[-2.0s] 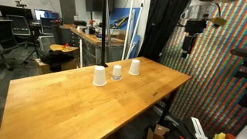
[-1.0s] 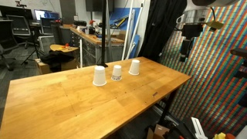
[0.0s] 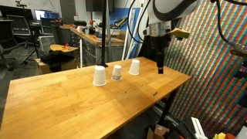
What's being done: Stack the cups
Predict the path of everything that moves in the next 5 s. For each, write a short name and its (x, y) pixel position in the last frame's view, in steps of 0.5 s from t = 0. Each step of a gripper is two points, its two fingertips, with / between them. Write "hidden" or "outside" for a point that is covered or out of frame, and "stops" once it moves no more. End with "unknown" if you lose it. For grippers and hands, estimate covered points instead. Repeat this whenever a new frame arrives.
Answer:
gripper: (161, 66)/(161, 73) (148, 65)/(148, 72) (137, 64)/(137, 70) (125, 68)/(124, 74) (117, 62)/(115, 68) (110, 55)/(108, 61) (106, 50)/(102, 55) (103, 54)/(99, 58) (104, 56)/(101, 60) (106, 60)/(103, 64) (102, 63)/(98, 68)

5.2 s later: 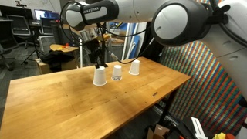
white paper cup: (100, 76) (98, 76) (96, 77) (95, 77) (95, 77) (95, 77) (94, 77) (93, 78) stops
gripper: (103, 63)/(98, 68) (106, 65)/(101, 70) (102, 64)/(97, 69) (99, 58)/(94, 63) (103, 62)/(98, 68) (104, 68)/(99, 74) (100, 71)/(95, 78) (93, 59)/(88, 64) (98, 53)/(93, 56) (99, 64)/(94, 67) (98, 69)/(94, 73)

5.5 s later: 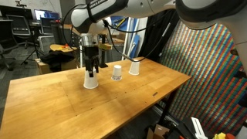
white paper cup: (91, 78) (90, 79) (90, 80) (96, 75) (103, 55) (120, 36) (124, 40) (120, 46) (119, 48) (119, 53) (120, 57)
gripper: (97, 73)/(92, 77) (91, 73)/(86, 79) (91, 75)/(88, 79) (97, 73)/(94, 78) (102, 50)/(100, 54) (123, 31)/(122, 34) (126, 36)/(125, 39) (122, 44)/(120, 46) (120, 45)/(118, 47) (121, 50)/(120, 52) (121, 55)/(120, 57)

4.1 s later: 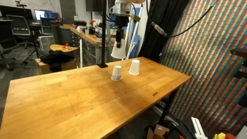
white paper cup: (119, 49) (119, 54) (120, 58) (119, 61) (117, 61) (117, 73) stops
gripper: (120, 46)/(119, 48) (121, 52)/(120, 54) (121, 56)/(120, 58) (120, 58)/(118, 60) (119, 58)/(117, 61) (119, 57)/(117, 60) (120, 57)/(118, 59) (123, 49)/(121, 51) (132, 44)/(130, 46) (134, 46)/(131, 48) (137, 47)/(134, 49)

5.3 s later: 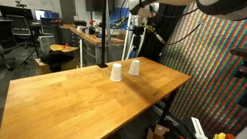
white paper cup: (134, 67) (134, 67) (134, 67) (134, 67) (134, 67) (134, 65) (133, 63) (130, 60) (127, 57) (120, 60) (115, 62)
gripper: (137, 50)/(135, 51) (137, 54)/(135, 56) (138, 56)/(136, 58) (137, 58)/(135, 60) (136, 61)/(134, 63) (136, 63)/(134, 65) (135, 61)/(133, 63) (132, 51)/(131, 53) (129, 48)/(128, 50) (120, 54)/(119, 57) (114, 55)/(113, 58)

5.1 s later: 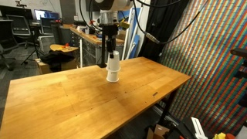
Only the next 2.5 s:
white paper cup: (113, 62) (112, 57) (112, 57) (113, 59) (114, 66) (113, 71)
gripper: (114, 55)/(112, 58) (113, 50)/(111, 54) (113, 50)/(111, 53) (112, 53)/(111, 56) (116, 56)/(114, 59) (118, 53)/(116, 57)

